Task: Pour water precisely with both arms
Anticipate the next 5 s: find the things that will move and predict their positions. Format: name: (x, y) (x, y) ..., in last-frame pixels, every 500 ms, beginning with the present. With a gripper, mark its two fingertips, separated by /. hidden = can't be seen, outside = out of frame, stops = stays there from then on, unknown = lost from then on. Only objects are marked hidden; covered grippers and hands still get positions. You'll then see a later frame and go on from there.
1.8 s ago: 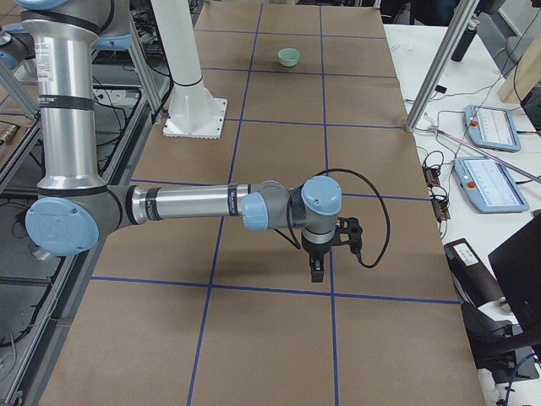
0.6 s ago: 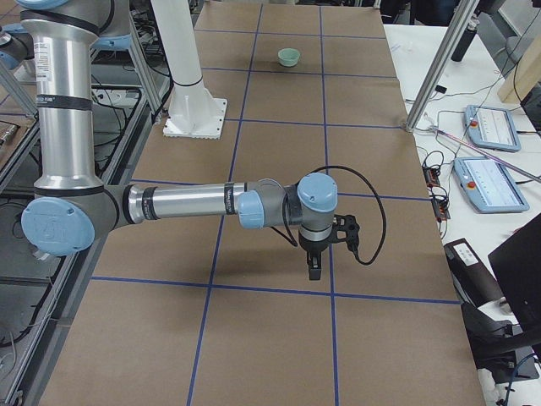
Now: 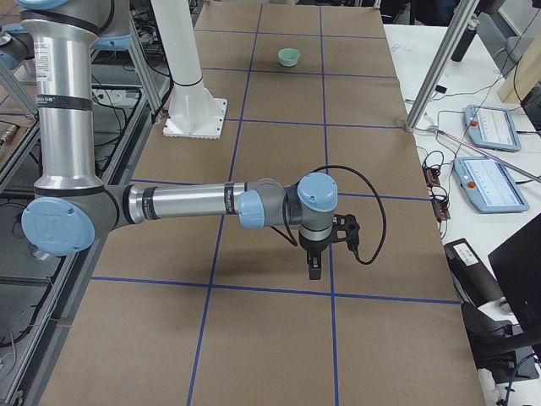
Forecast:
light green bowl: (289, 57) (289, 57) (289, 57) (289, 57) (289, 57) (290, 60) (292, 64) (294, 69) (295, 84) (296, 107) (294, 114)
robot's left gripper: outside (316, 4)/(310, 11) (309, 26)/(306, 32) (299, 45)/(296, 51) (290, 50)/(287, 55) (287, 53)/(287, 54) (289, 53)/(289, 53) (295, 57)/(295, 57) (295, 80)/(295, 81) (296, 103)/(296, 103) (293, 109)/(293, 109)

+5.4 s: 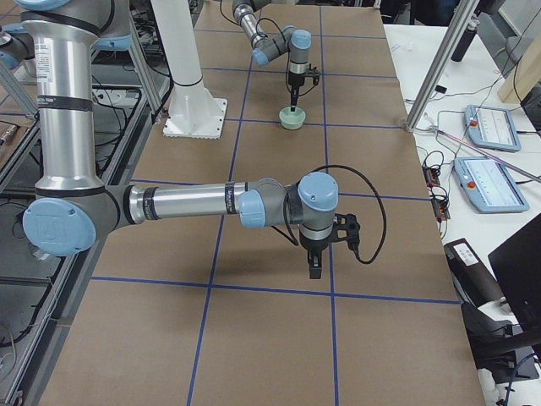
robot's left gripper: (292, 108)/(292, 111) (299, 95)/(299, 104) (307, 62)/(304, 72) (321, 24)/(315, 33) outside/(316, 3) outside stops
robot's right gripper: (312, 245)/(314, 274) (312, 244)/(314, 273) (313, 235)/(314, 262) (314, 216)/(313, 241) (312, 190)/(309, 215) (312, 178)/(303, 198) (309, 183)/(296, 198) (306, 188)/(291, 200) (305, 195)/(288, 204) (306, 207)/(287, 215) (315, 216)/(296, 224)

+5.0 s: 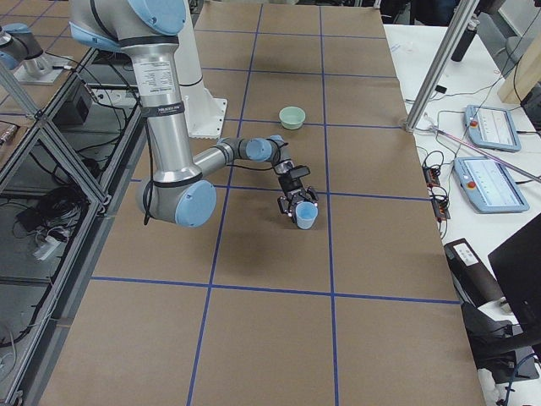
light blue cup: (306, 216) (308, 216) (312, 213) (318, 200) (316, 175) (314, 149) (306, 129) (296, 114) (292, 109) (288, 106) (284, 102)
robot's right gripper: (315, 216)/(295, 223) (318, 221)/(299, 228) (320, 222)/(305, 228) (329, 207)/(316, 214) (330, 181)/(320, 189) (321, 150)/(315, 161) (312, 128)/(312, 139) (298, 113)/(304, 123) (282, 106)/(291, 116) (276, 105)/(286, 114) (280, 100)/(290, 108)

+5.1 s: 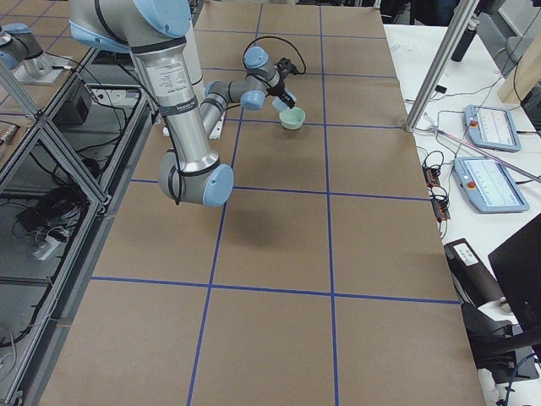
light blue cup: (283, 101) (284, 104) (284, 107) (285, 110) (282, 108) (284, 102) (287, 96) (290, 89) (296, 87) (303, 89) (313, 108)
robot's right gripper: (281, 100)/(291, 108) (284, 102)/(294, 110) (284, 107)/(293, 115) (282, 108)/(291, 116) (279, 108)/(288, 116) (278, 106)/(287, 113) (280, 104)/(289, 112) (286, 89)/(293, 99) (296, 82)/(300, 94) (304, 87)/(305, 99) (317, 104)/(314, 116)

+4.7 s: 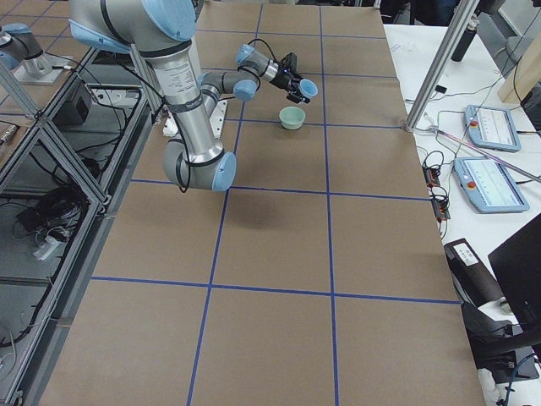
light blue cup: (306, 90) (317, 118) (328, 147) (324, 184) (322, 196) (320, 204) (318, 213) stops
robot's right gripper: (309, 91)/(309, 103) (323, 114)/(319, 126) (337, 148)/(330, 160) (334, 186)/(325, 197) (331, 213)/(321, 223) (330, 218)/(320, 228) (329, 213)/(315, 227) (325, 210)/(312, 224) (314, 196)/(302, 209) (304, 174)/(292, 187) (306, 150)/(296, 162)

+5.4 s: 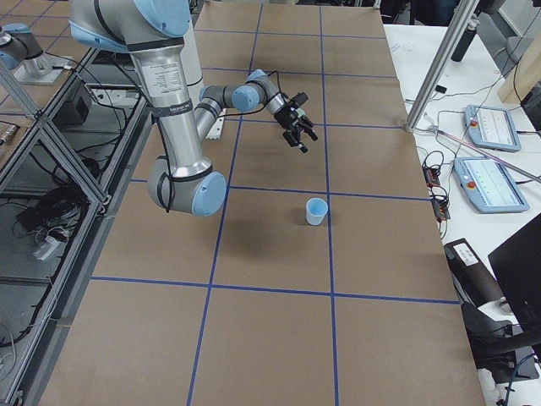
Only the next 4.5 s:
robot's left gripper: outside outside outside outside outside outside (323, 1)/(324, 7) (322, 25)/(324, 32) (310, 53)/(312, 61) (301, 74)/(302, 83)
robot's right gripper: (316, 142)/(307, 153) (337, 140)/(330, 152) (355, 151)/(354, 165) (368, 181)/(375, 201) (355, 230)/(367, 257) (330, 273)/(339, 304) (326, 274)/(331, 305) (327, 272)/(332, 303) stops

